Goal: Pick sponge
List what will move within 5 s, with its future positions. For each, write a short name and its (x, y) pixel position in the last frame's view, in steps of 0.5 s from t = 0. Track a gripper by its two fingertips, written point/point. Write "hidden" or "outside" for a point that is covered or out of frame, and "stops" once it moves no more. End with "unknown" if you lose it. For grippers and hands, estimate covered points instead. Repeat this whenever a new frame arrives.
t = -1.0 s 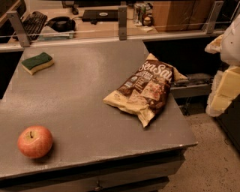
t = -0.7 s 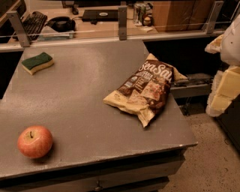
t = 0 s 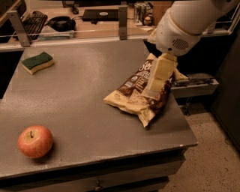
green and yellow sponge: (38, 63) (38, 63) (38, 63) (38, 63) (38, 63) (38, 63) (38, 63) (37, 64) (36, 64) (41, 59) (43, 54)
robot gripper: (151, 94)/(149, 40) (100, 82)/(100, 32) (81, 77)/(85, 30) (72, 75)/(78, 32) (55, 74)/(64, 38) (43, 74)/(56, 43) (36, 76)/(50, 48) (32, 75)/(45, 52) (34, 70)/(41, 58) (41, 65)/(47, 53) (46, 61)/(51, 46)

